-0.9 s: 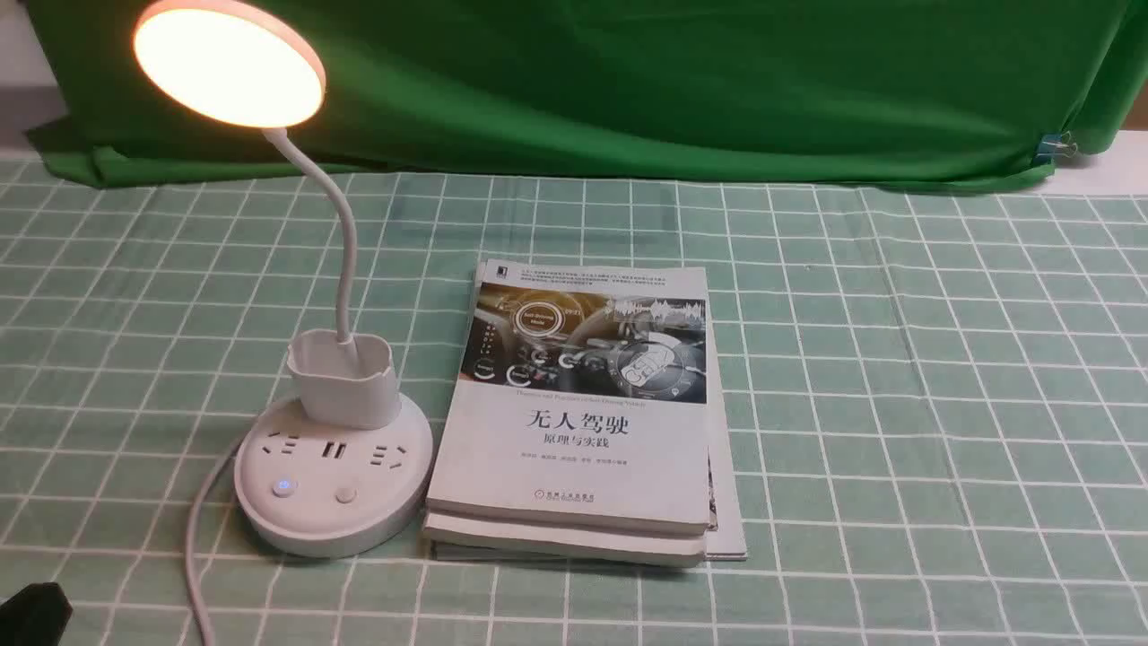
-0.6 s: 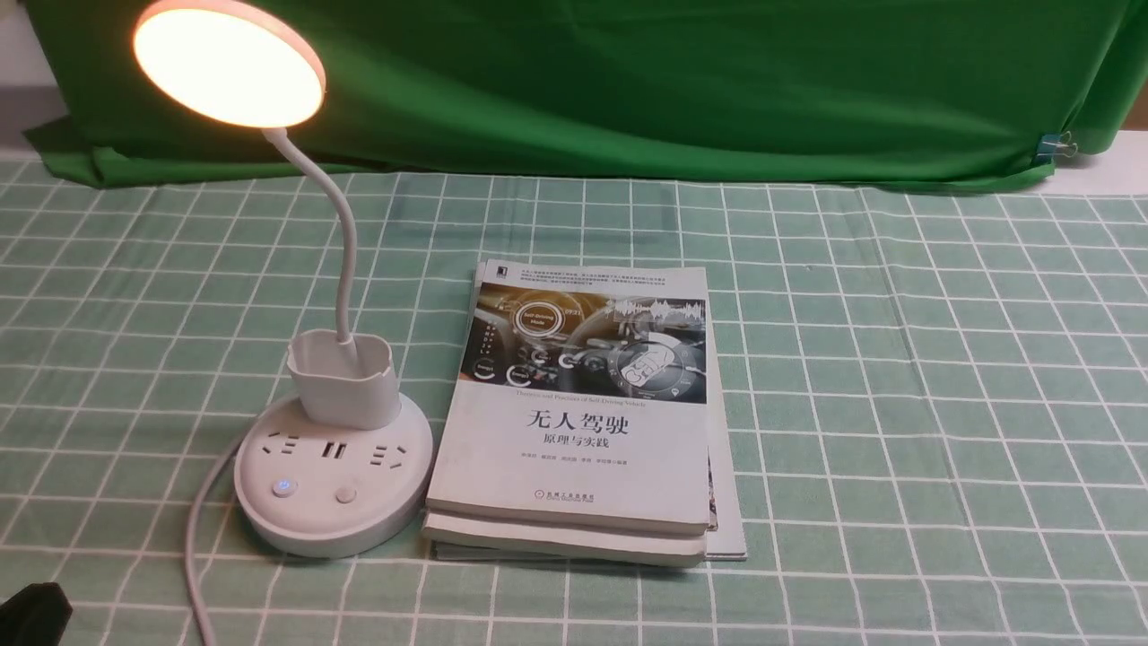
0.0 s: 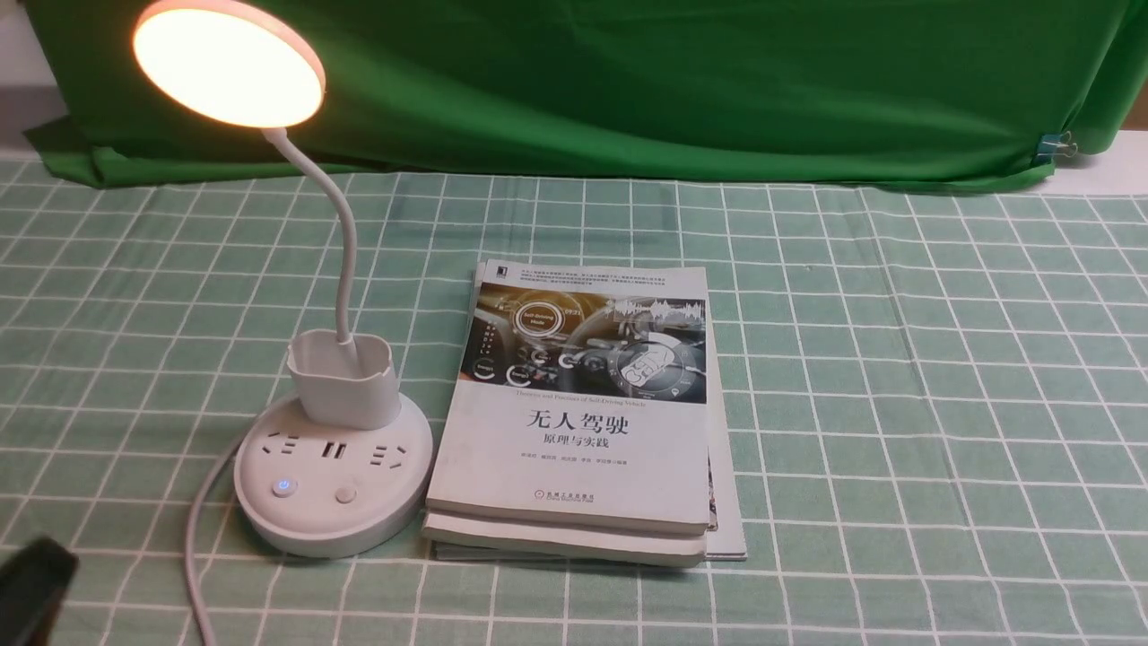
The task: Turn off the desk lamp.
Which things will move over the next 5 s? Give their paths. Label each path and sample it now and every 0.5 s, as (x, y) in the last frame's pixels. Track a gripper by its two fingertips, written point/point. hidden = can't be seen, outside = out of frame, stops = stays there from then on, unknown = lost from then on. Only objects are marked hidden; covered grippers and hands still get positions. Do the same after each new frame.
robot's left gripper: (62, 541)/(62, 541) (72, 494)/(72, 494) (220, 530)/(220, 530) (340, 491)/(340, 491) (364, 488)/(364, 488) (366, 496)/(366, 496) (363, 469)/(363, 469) (363, 446)/(363, 446) (365, 484)/(365, 484) (360, 430)/(360, 430) (370, 483)/(370, 483)

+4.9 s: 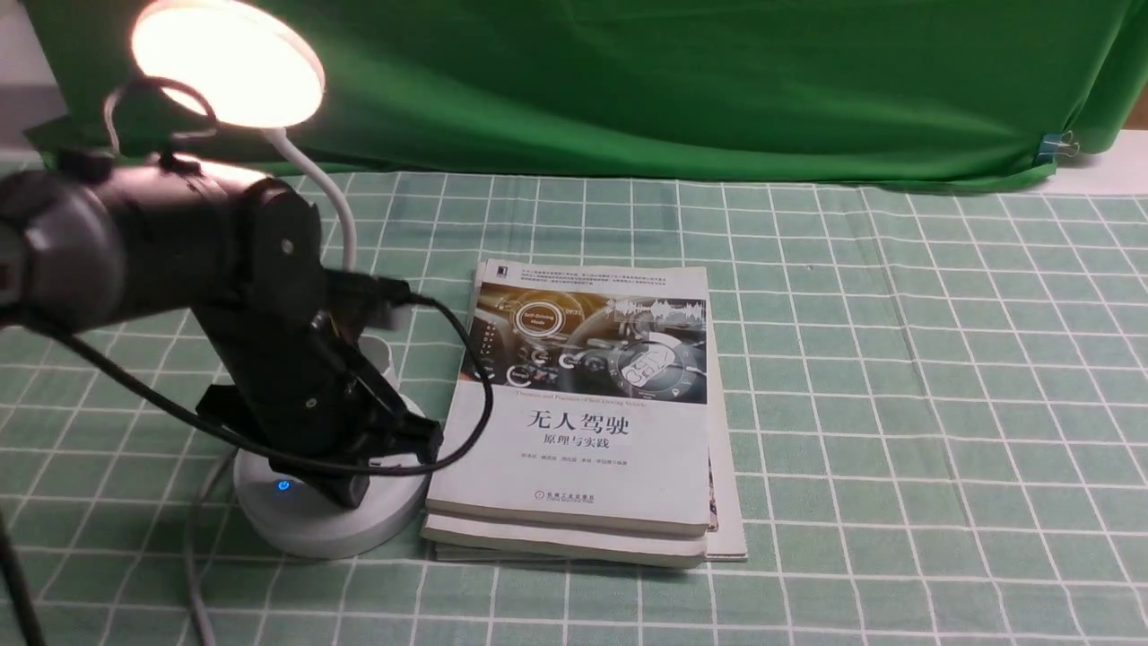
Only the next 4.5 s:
robot's left gripper: (370, 478)/(370, 478) (347, 448)/(347, 448) (208, 488)/(208, 488) (172, 562)/(172, 562) (88, 531)/(88, 531) (21, 584)/(21, 584) stops

